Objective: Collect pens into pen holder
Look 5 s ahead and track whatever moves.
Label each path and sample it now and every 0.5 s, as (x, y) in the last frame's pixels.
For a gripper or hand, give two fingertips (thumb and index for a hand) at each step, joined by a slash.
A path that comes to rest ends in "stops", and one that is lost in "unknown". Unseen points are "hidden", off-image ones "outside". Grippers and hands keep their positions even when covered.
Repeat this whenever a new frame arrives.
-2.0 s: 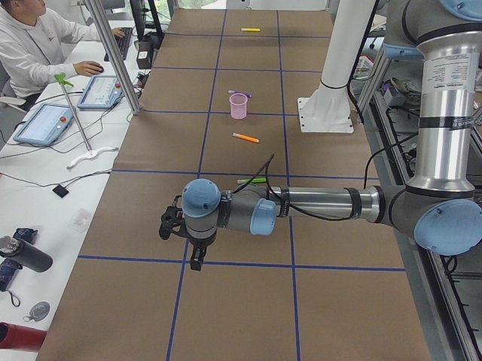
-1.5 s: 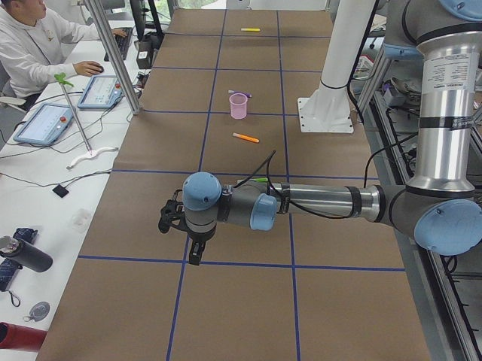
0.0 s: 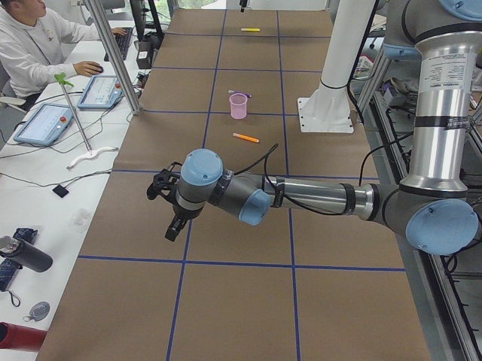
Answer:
yellow pen: (251, 29) (251, 29) (251, 29) (250, 29) (247, 29) (244, 29) (240, 33) (230, 47) (221, 61) (223, 71) (228, 80)
hand on the left: (96, 65)/(103, 68) (80, 60)/(85, 64) (64, 55)/(66, 59) (52, 54)/(53, 59) (53, 65)/(56, 69) (54, 75)/(58, 79) (51, 85)/(56, 89) (40, 91)/(44, 96) (28, 97)/(31, 104) (25, 97)/(29, 105) (24, 96)/(28, 104)
hand on the right: (119, 34)/(126, 33) (105, 29)/(111, 29) (91, 24)/(96, 25) (81, 23)/(86, 25) (83, 31)/(88, 32) (85, 39)/(91, 39) (84, 45)/(91, 44) (78, 46)/(83, 46) (71, 48)/(76, 49) (65, 53)/(69, 54) (59, 59)/(63, 61)
robot's right gripper: (242, 14)/(241, 7) (244, 24)/(244, 18) (245, 29)/(246, 23) (245, 32)/(245, 28) (246, 33)/(246, 29) (245, 32)/(245, 31) (231, 29)/(231, 28) (215, 37)/(214, 36) (214, 58)/(213, 58) (216, 75)/(214, 74) (220, 75)/(219, 75)

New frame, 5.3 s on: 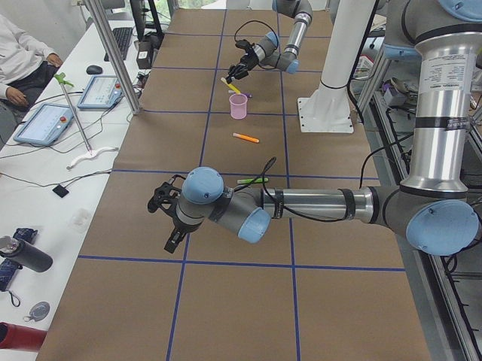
yellow pen: (231, 86) (235, 96) (238, 105) stops
robot's left gripper: (172, 246)/(188, 223) (172, 247)/(188, 223) (169, 240)/(185, 218) (177, 221)/(192, 200) (198, 196)/(205, 175) (222, 190)/(225, 171) (233, 181)/(234, 165) (239, 180)/(240, 166) (242, 184)/(243, 172) (243, 184)/(244, 174) (244, 184)/(245, 176)
robot's right gripper: (226, 83)/(224, 82) (228, 85)/(225, 84) (230, 84)/(222, 79) (213, 78)/(210, 71) (207, 64)/(207, 57) (207, 48)/(208, 41) (213, 43)/(214, 36) stops

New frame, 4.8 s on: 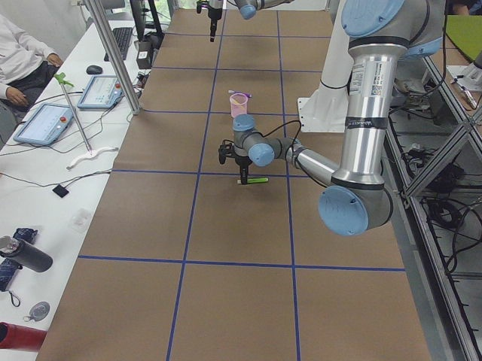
green pen: (252, 180) (252, 180) (252, 180) (252, 180) (252, 179) (252, 178) (248, 156) (239, 123) (228, 86) (228, 83) (229, 87)
robot's left gripper: (244, 184)/(245, 175) (245, 185)/(245, 176) (245, 186)/(246, 178) (246, 185)/(246, 179) (247, 185)/(247, 180) (247, 182)/(247, 179) (244, 161)/(245, 158) (228, 119)/(229, 116) (222, 84)/(223, 81) (220, 78)/(222, 75) (223, 85)/(224, 83)

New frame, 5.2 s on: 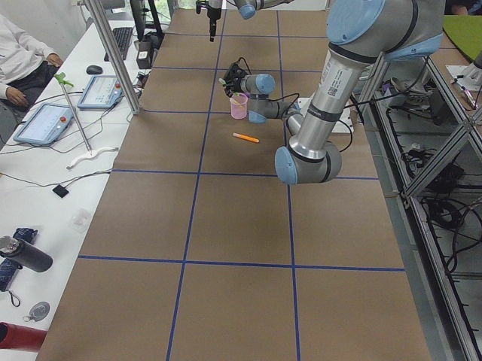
green pen: (229, 89) (238, 104) (239, 106) hidden hidden hidden hidden hidden hidden hidden hidden
robot's left gripper: (224, 86)/(226, 83) (229, 87)/(230, 84) (227, 92)/(235, 78) (221, 108)/(230, 93) (213, 143)/(223, 127) (211, 159)/(223, 144) (211, 164)/(222, 148) stops
robot's right gripper: (212, 43)/(211, 35) (211, 42)/(210, 34) (211, 43)/(209, 36) (214, 51)/(212, 43) (224, 71)/(226, 62) (230, 84)/(234, 75) (233, 93)/(238, 84) (239, 94)/(242, 87) (243, 96)/(245, 90) (245, 97)/(247, 92) (246, 96)/(246, 94)

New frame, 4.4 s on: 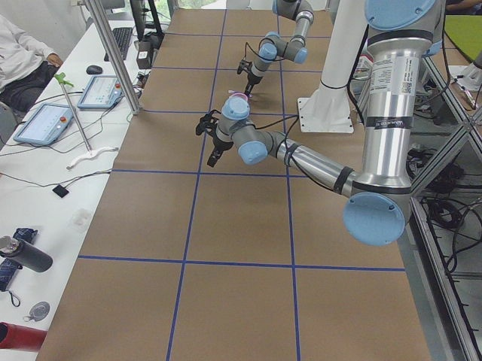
purple pen: (240, 93) (239, 93) (239, 92) (235, 89) (229, 85) (223, 80) (224, 84) (228, 89) (234, 93) (238, 96) hidden
robot's right gripper: (244, 97)/(247, 92) (245, 96)/(246, 94) (246, 96)/(246, 94) (241, 90)/(242, 88) (236, 80)/(236, 78) (231, 82)/(231, 80) (230, 89)/(230, 87) (236, 94)/(236, 92) (239, 96)/(239, 94) stops

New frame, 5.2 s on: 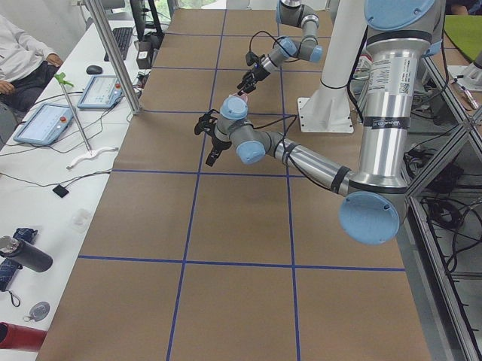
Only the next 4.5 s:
robot's left gripper: (210, 165)/(221, 149) (210, 161)/(219, 145) (214, 146)/(222, 131) (218, 134)/(227, 122) (228, 136)/(237, 125) (237, 140)/(244, 129) (239, 139)/(243, 133) stops
robot's right gripper: (238, 96)/(237, 90) (229, 87)/(229, 78) (223, 72)/(223, 63) (221, 61)/(218, 52) stops

